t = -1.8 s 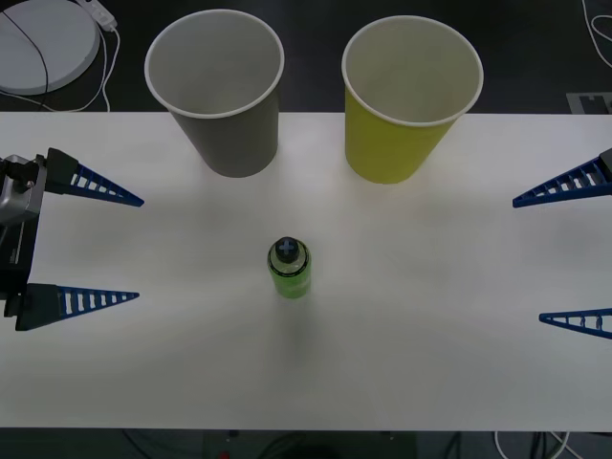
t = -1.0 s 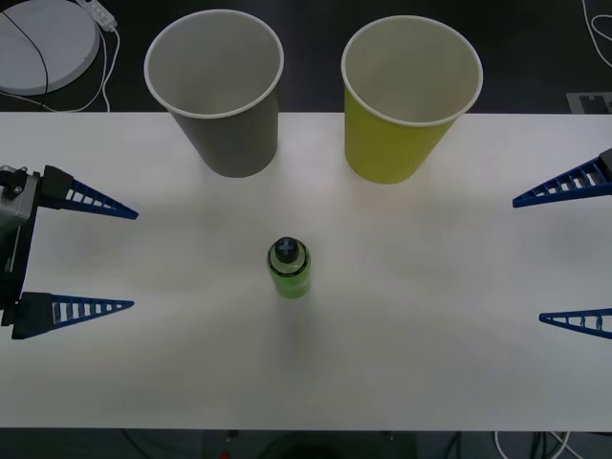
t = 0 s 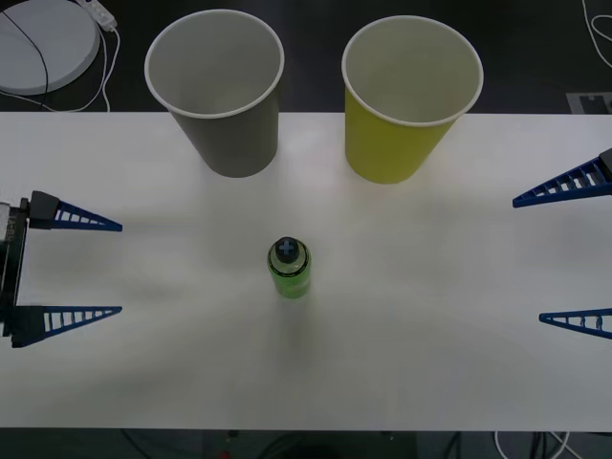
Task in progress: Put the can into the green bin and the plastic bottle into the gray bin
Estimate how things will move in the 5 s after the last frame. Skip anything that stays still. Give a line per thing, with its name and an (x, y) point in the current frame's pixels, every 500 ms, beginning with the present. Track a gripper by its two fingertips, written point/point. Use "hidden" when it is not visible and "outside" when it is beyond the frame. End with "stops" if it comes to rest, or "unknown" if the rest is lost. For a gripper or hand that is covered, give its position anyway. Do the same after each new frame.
robot's left gripper: (123, 307)/(124, 232) (155, 307)/(150, 235) (199, 304)/(188, 235) (230, 311)/(217, 245) (252, 313)/(237, 249) (275, 309)/(257, 245) (294, 305)/(273, 242) (307, 294)/(282, 234) (316, 293)/(290, 234) (320, 288)/(292, 230) (314, 270)/(302, 246)

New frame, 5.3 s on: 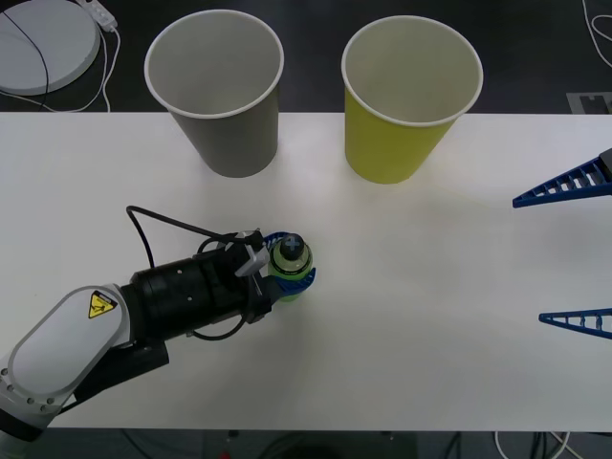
green plastic bottle with black cap: (290, 268) (287, 264) (272, 259) (250, 254) (231, 243) (213, 231) (185, 220) (152, 208) (116, 213) (87, 207) (64, 176)
robot's left gripper: (313, 264)/(306, 249) (313, 261)/(306, 246) (296, 254)/(288, 240) (269, 246)/(259, 232) (249, 231)/(238, 218) (236, 214)/(224, 203) (206, 210)/(191, 198) (177, 189)/(161, 178) (145, 195)/(128, 183) (119, 186)/(101, 174) (95, 159)/(77, 147)

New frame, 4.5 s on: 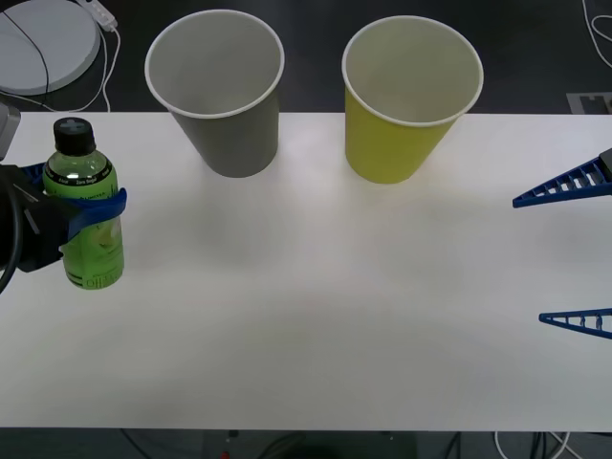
green plastic bottle with black cap: (85, 207) (62, 174) (39, 142) (31, 107) (45, 72) (68, 39) (106, 20) (138, 8) (158, 6) (178, 5) (196, 4)
robot's left gripper: (117, 185)/(100, 173) (94, 156)/(76, 144) (78, 123)/(60, 110) (71, 88)/(55, 75) (81, 49)/(65, 36) (117, 20)/(102, 7) (151, 2)/outside outside outside outside outside

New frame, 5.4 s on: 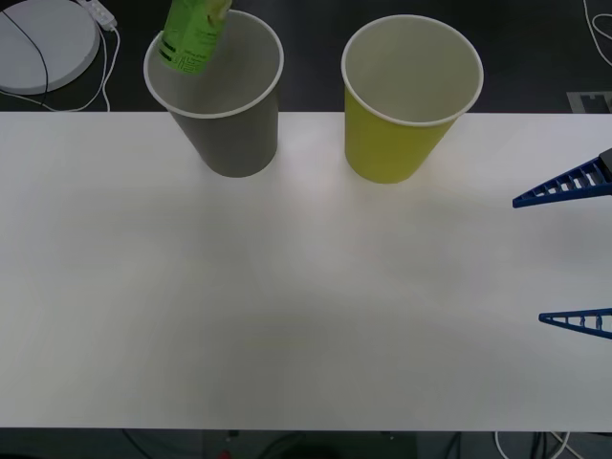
green plastic bottle with black cap: (200, 6) (222, 80) (220, 89) (217, 93) stops
robot's left gripper: outside outside outside (226, 29)/outside (199, 59)/(154, 6) (184, 105)/(139, 48) (185, 159)/(152, 98) (176, 210)/(159, 138) (141, 242)/(141, 162) (118, 269)/(126, 185) (110, 284)/(120, 197)

